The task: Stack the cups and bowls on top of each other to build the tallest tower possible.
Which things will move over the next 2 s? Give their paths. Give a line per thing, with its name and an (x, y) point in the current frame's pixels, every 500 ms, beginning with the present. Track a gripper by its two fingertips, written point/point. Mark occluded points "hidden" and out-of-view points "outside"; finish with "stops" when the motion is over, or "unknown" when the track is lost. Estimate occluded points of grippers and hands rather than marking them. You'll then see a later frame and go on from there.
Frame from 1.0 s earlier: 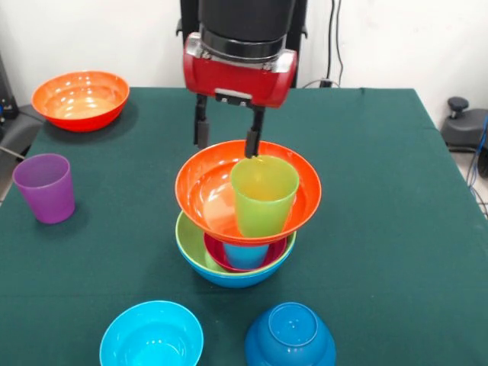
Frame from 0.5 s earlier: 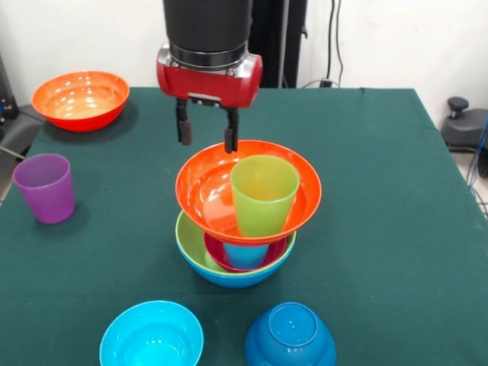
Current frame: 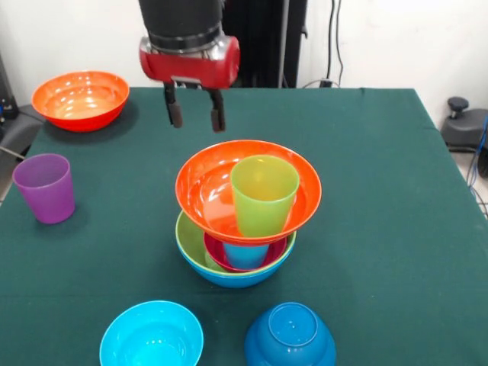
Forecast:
gripper: (218, 136)/(187, 131) (189, 78)/(160, 76) (155, 74)/(128, 71) (183, 105)/(155, 103) (176, 91)/(149, 90)

